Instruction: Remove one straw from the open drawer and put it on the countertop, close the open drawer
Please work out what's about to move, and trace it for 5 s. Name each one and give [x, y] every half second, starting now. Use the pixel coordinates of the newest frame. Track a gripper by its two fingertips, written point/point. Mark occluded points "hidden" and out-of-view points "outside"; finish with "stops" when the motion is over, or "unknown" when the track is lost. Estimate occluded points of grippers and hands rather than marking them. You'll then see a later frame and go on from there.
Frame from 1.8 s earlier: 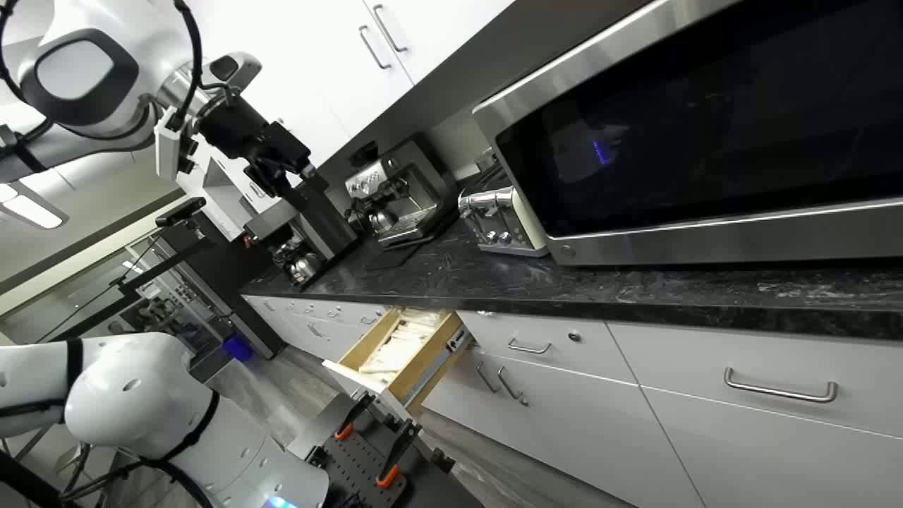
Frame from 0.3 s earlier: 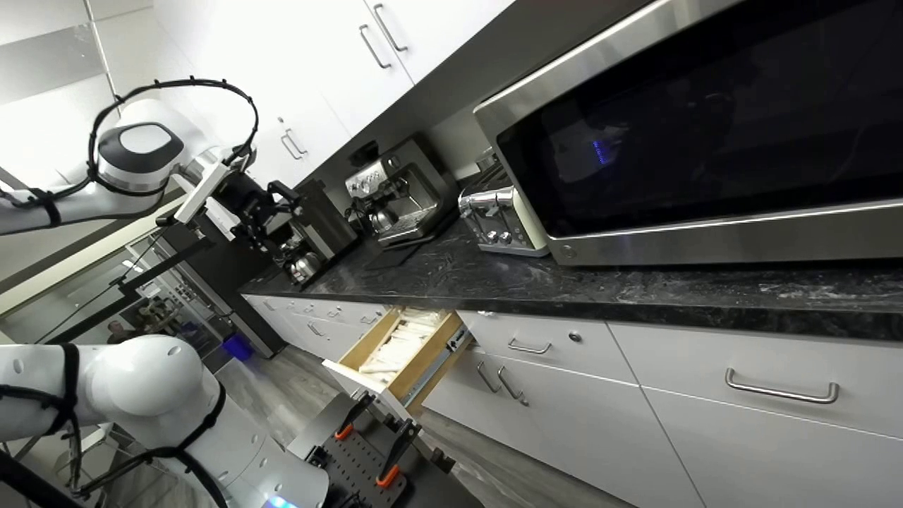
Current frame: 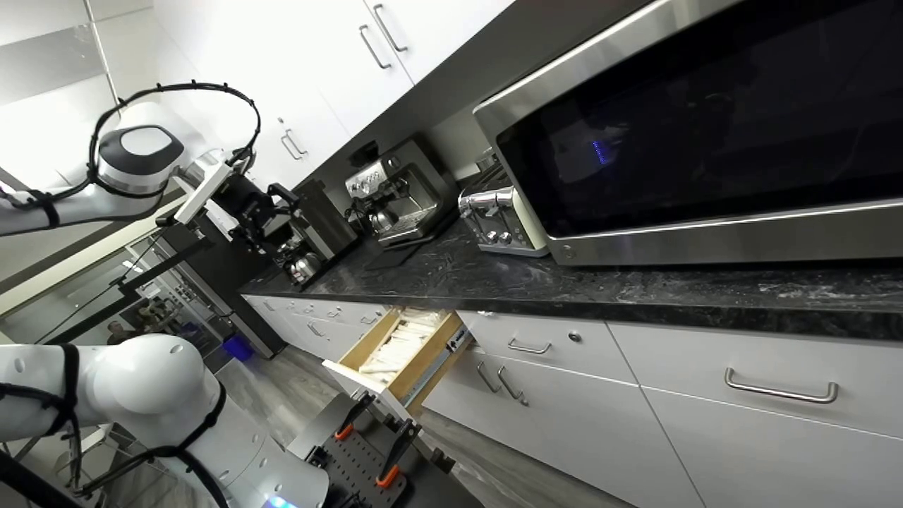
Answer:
gripper: [308, 227]/[281, 256] [304, 256]/[274, 280] [325, 292]/[301, 317] [335, 295]/[311, 319] [361, 297]/[341, 321] [380, 315]/[361, 338] [382, 320]/[363, 342] [384, 325]/[372, 341] [407, 324]/[396, 339] [413, 336]/[409, 342] [415, 337]/[410, 345]

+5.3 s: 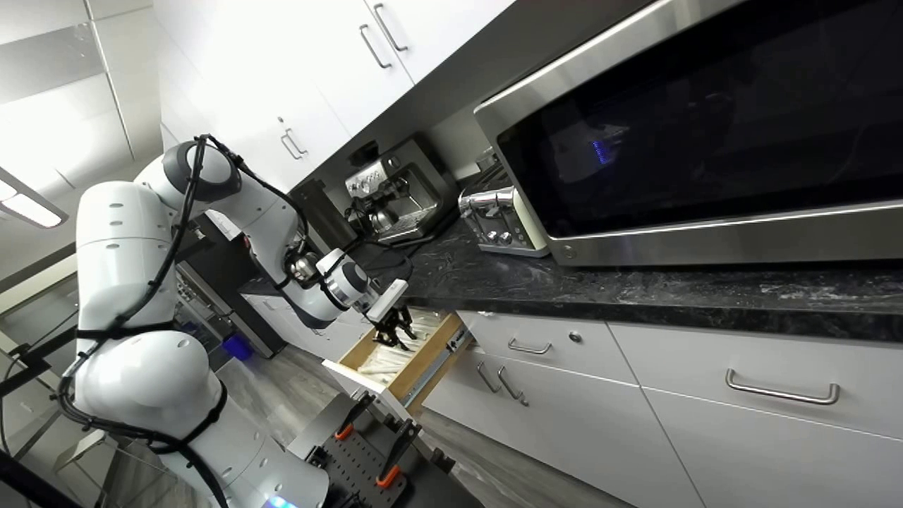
white wrapped straw: [404, 350] [404, 350] [404, 350] [407, 351] [395, 343] [372, 329] [376, 303] [400, 227] [418, 238] [435, 249] [442, 251]
gripper: [413, 338]/[406, 348] [410, 342]/[404, 350] [410, 344]/[406, 349] [410, 348]/[409, 349] [396, 343]/[395, 343] [368, 328]/[368, 329] [368, 301]/[368, 301] [383, 229]/[383, 230] [410, 238]/[410, 239] [416, 233]/[414, 240] [407, 229]/[399, 249]

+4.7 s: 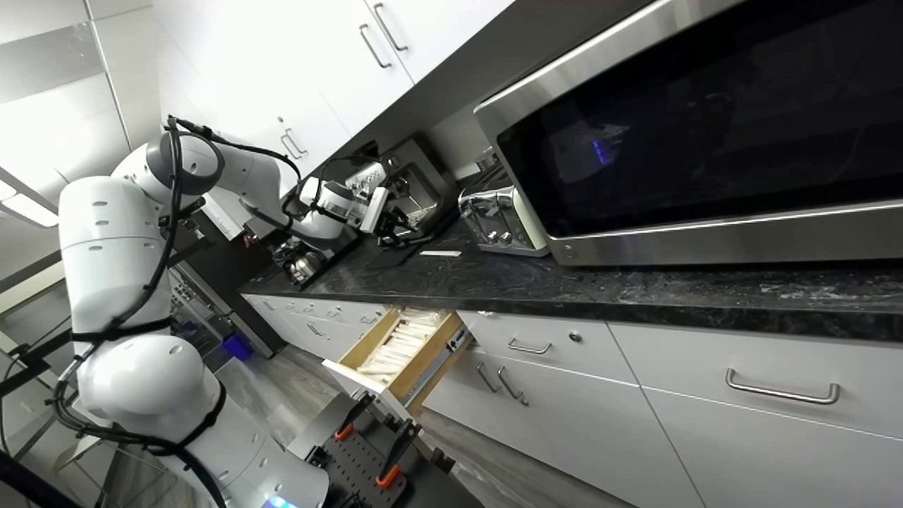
gripper: [414, 232]/[410, 244] [399, 228]/[391, 252] [367, 251]/[356, 277] [338, 269]/[327, 296] [323, 296]/[312, 322] [301, 331]/[293, 357] [295, 343]/[290, 366] [293, 370]/[294, 380] [311, 385]/[311, 385] [312, 387]/[312, 387] [326, 382]/[326, 382]

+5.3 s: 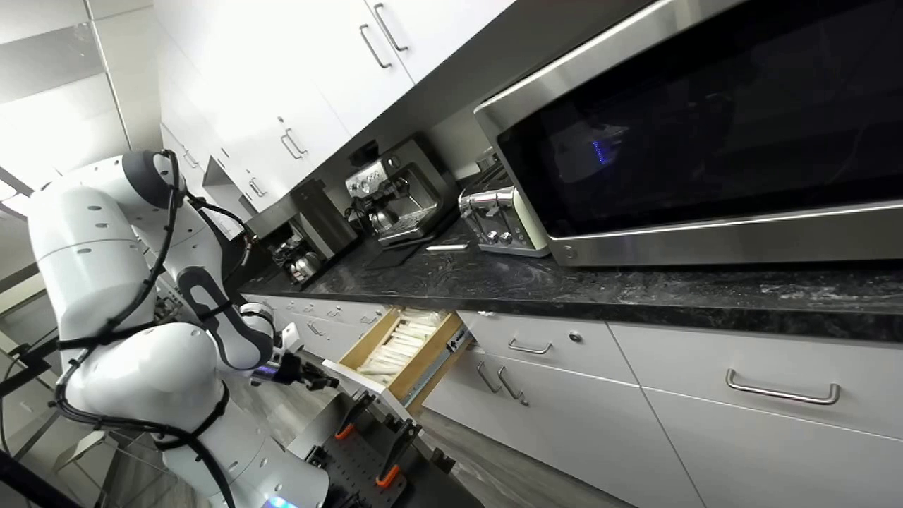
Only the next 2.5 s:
wooden drawer with white front: [399, 358] [407, 352] [417, 342] [428, 331] [434, 326] [437, 323]
gripper: [335, 384]/[335, 384] [351, 369]/[351, 369] [363, 350]/[364, 350] [388, 320]/[388, 320] [371, 316]/[371, 316] [322, 314]/[322, 314]

